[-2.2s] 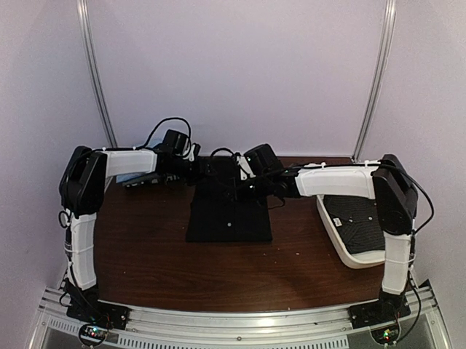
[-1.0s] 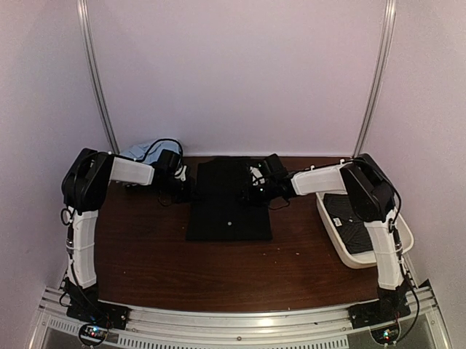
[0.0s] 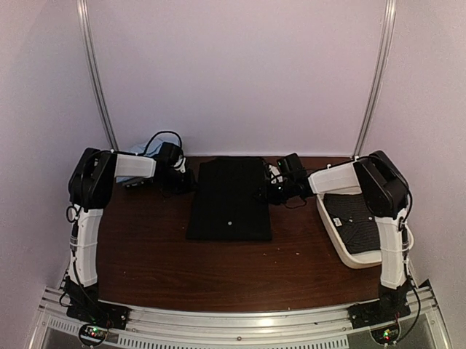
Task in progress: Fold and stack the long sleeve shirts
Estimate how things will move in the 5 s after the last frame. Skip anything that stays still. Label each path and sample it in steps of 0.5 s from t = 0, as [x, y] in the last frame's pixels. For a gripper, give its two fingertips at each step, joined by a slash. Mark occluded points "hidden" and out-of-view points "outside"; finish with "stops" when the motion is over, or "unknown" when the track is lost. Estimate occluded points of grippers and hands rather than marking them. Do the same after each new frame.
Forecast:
black button-up shirt: [229, 200] [229, 200] [229, 200] [229, 200] [229, 200] [229, 200] [230, 201] [230, 204] [230, 213] [230, 219] [231, 209]
robot's left gripper: [197, 190]/[199, 189] [187, 195]/[192, 193] [182, 222]/[187, 219] [188, 237]/[193, 235] [179, 241]/[185, 239] [182, 241]/[188, 239] [187, 240]/[193, 238] [191, 241]/[191, 240] [186, 246]/[186, 246] [180, 255]/[180, 255] [188, 203]/[188, 202]
robot's right gripper: [254, 196]/[260, 198] [262, 193]/[270, 195] [259, 226]/[268, 227] [259, 240]/[267, 241] [269, 245]/[277, 246] [267, 241]/[275, 242] [266, 238]/[272, 239] [268, 239]/[269, 239] [270, 244]/[270, 244] [274, 253]/[274, 253] [274, 205]/[274, 205]

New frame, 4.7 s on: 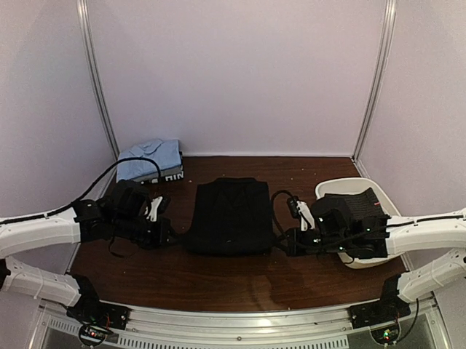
black button-up shirt: [231, 217] [231, 202] [235, 205] [233, 228] [229, 239] [231, 238] [233, 238] [234, 238] [238, 234] [245, 230] [250, 227]
robot's left gripper: [181, 241]/[181, 241] [195, 171]/[195, 171] [207, 182]/[207, 182] [197, 214]/[198, 214] [191, 216]/[191, 216] [194, 210]/[196, 209] [188, 200]/[195, 197] [202, 210]/[206, 209] [205, 210]/[209, 210] [201, 210]/[205, 209] [201, 210]/[205, 209]
robot's right gripper: [274, 242]/[274, 242] [267, 177]/[267, 177] [264, 184]/[264, 184] [260, 216]/[260, 216] [264, 209]/[264, 209] [271, 212]/[271, 212] [269, 207]/[277, 208] [254, 217]/[259, 217] [261, 213]/[267, 214] [270, 206]/[277, 208] [275, 200]/[281, 202]

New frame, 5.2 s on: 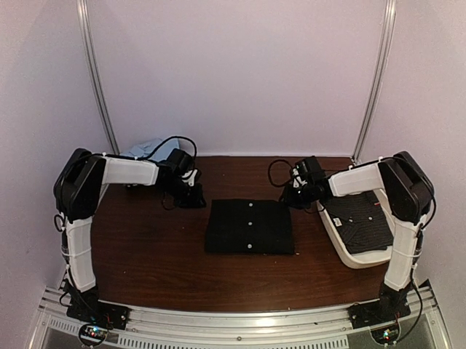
black button-up shirt: [250, 227] [250, 227] [250, 227] [244, 227] [237, 226] [224, 228] [206, 224] [188, 208] [181, 198] [186, 198] [184, 196]
robot's left gripper: [202, 206]/[205, 206] [199, 215]/[207, 213] [204, 228]/[214, 224] [212, 234]/[217, 232] [211, 232]/[211, 232] [183, 232]/[184, 232] [171, 228]/[171, 228] [163, 200]/[164, 200] [167, 176]/[168, 176] [172, 178]/[173, 178] [171, 179]/[171, 179]
robot's right gripper: [280, 201]/[286, 202] [283, 204]/[289, 205] [281, 198]/[288, 199] [276, 193]/[284, 195] [270, 197]/[278, 198] [254, 212]/[262, 212] [240, 224]/[245, 223] [215, 232]/[221, 231] [183, 222]/[188, 222] [191, 211]/[196, 211] [207, 189]/[214, 189]

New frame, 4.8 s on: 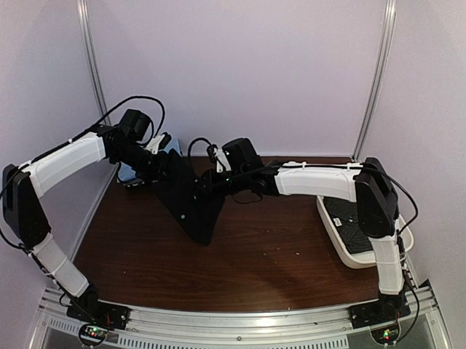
black button-up shirt: [189, 198] [179, 190] [203, 169] [240, 189] [240, 189] [240, 189] [241, 189] [242, 193] [238, 217] [234, 240] [234, 240]
robot's left gripper: [173, 178]/[174, 178] [159, 168]/[160, 168] [239, 181]/[250, 183] [230, 174]/[243, 173] [185, 180]/[199, 176] [187, 194]/[198, 191] [197, 200]/[204, 198] [199, 207]/[199, 207] [198, 254]/[198, 254] [185, 280]/[193, 280] [189, 252]/[199, 252]
robot's right gripper: [197, 186]/[203, 187] [211, 190]/[217, 191] [250, 183]/[259, 184] [265, 193]/[278, 194] [256, 189]/[271, 187] [234, 207]/[249, 205] [225, 212]/[237, 213] [232, 217]/[233, 217] [237, 265]/[238, 265] [243, 289]/[254, 286] [246, 263]/[259, 261]

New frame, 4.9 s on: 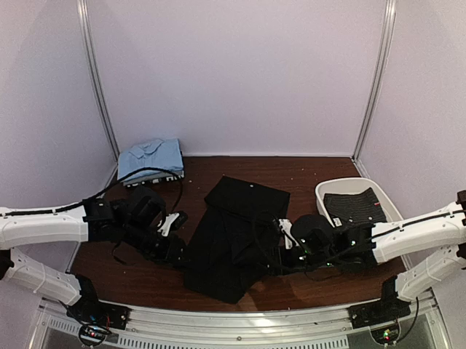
robot's left gripper: [183, 262]/[193, 262] [203, 242]/[211, 241] [206, 244]/[214, 243] [204, 250]/[211, 249] [205, 246]/[212, 245] [202, 203]/[208, 201] [198, 197]/[207, 194] [202, 199]/[211, 196] [207, 200]/[211, 199] [209, 199]/[209, 199] [211, 204]/[212, 204]
robot's right gripper: [254, 265]/[267, 263] [235, 277]/[249, 270] [243, 283]/[248, 280] [256, 294]/[262, 291] [254, 255]/[267, 253] [244, 276]/[255, 273] [262, 219]/[275, 222] [266, 214]/[277, 219] [266, 220]/[276, 225] [267, 218]/[268, 218] [274, 216]/[274, 216]

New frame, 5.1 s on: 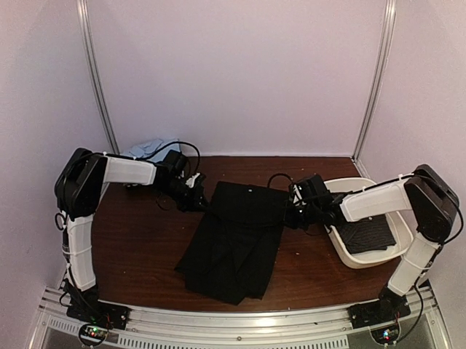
black button-up shirt: [236, 243] [235, 243] [235, 244] [235, 244] [235, 244] [235, 244] [239, 231] [244, 214] [245, 206] stops
robot's left gripper: [210, 210]/[210, 209] [207, 217]/[207, 217] [203, 214]/[208, 213] [178, 242]/[187, 240] [172, 267]/[181, 265] [177, 272]/[182, 270] [193, 245]/[193, 245] [218, 187]/[218, 187] [220, 182]/[220, 182] [224, 174]/[224, 174] [219, 182]/[228, 176]
robot's right gripper: [276, 219]/[276, 219] [275, 227]/[275, 227] [273, 232]/[278, 233] [263, 261]/[272, 262] [260, 292]/[270, 294] [258, 295]/[264, 297] [258, 272]/[258, 272] [280, 205]/[280, 205] [282, 195]/[282, 195] [285, 196]/[285, 196] [288, 192]/[295, 196]

